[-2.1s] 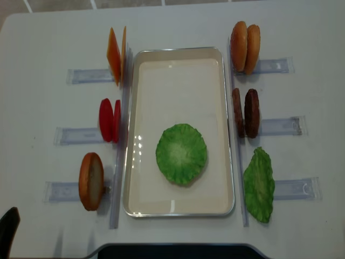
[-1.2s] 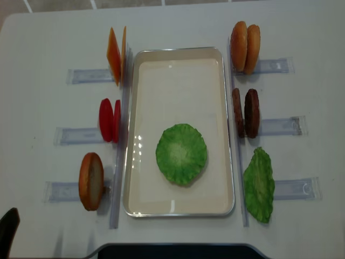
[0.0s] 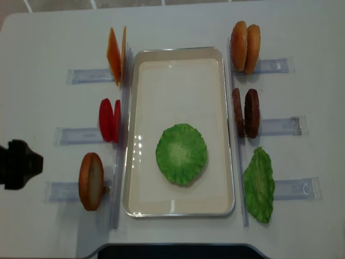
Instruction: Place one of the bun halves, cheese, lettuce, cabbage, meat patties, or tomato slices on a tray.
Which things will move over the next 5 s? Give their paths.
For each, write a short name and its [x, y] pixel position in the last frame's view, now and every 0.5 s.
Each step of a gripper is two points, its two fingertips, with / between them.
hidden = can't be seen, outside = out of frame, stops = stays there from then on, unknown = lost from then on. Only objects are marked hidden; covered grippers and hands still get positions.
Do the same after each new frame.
black gripper: [16, 169]/[42, 164] [26, 127]/[55, 124] [37, 96]/[68, 95] [51, 96]/[80, 96] [65, 97]/[93, 98] [91, 103]/[119, 105] [104, 109]/[132, 112] [105, 112]/[134, 117] [108, 116]/[135, 121] [109, 119]/[130, 123] [109, 121]/[122, 125]

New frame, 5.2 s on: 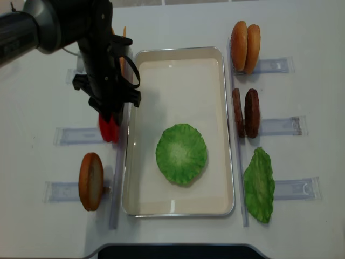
red tomato slice: [115, 121] [115, 118] [117, 112] [127, 109] [145, 111] [159, 118] [172, 123] [180, 125] [185, 133] [190, 140] [192, 144]
black gripper: [108, 122]/[119, 125] [110, 119]/[115, 121] [112, 111]/[117, 114] [122, 109]/[127, 111] [139, 111]/[143, 114] [153, 120]/[158, 122] [166, 127]/[171, 129] [173, 127]/[178, 129] [179, 135]/[184, 137] [183, 143]/[188, 145] [186, 147]/[191, 148]

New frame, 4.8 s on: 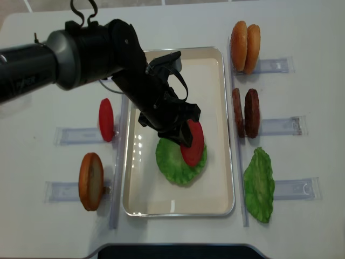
red tomato slice: [192, 143] [192, 146] [192, 146] [188, 148] [187, 150] [184, 151] stops
black gripper: [185, 146]/[190, 147] [186, 148]/[191, 150] [183, 148]/[193, 150] [174, 151]/[197, 152] [170, 154]/[194, 155] [162, 153]/[186, 154] [148, 142]/[174, 147] [125, 126]/[150, 134] [111, 109]/[138, 116] [95, 93]/[122, 98] [64, 81]/[92, 81]

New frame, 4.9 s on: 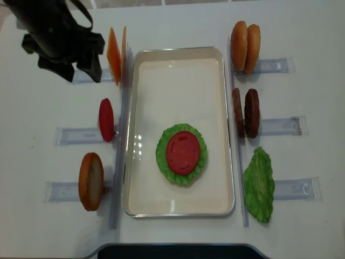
black gripper: [71, 82]/[99, 83] [42, 78]/[70, 76] [22, 82]/[51, 77] [8, 108]/[37, 102] [0, 152]/[22, 146] [0, 191]/[16, 184] [0, 199]/[15, 194] [0, 207]/[14, 203] [0, 209]/[13, 207] [0, 208]/[13, 206] [0, 208]/[16, 206]

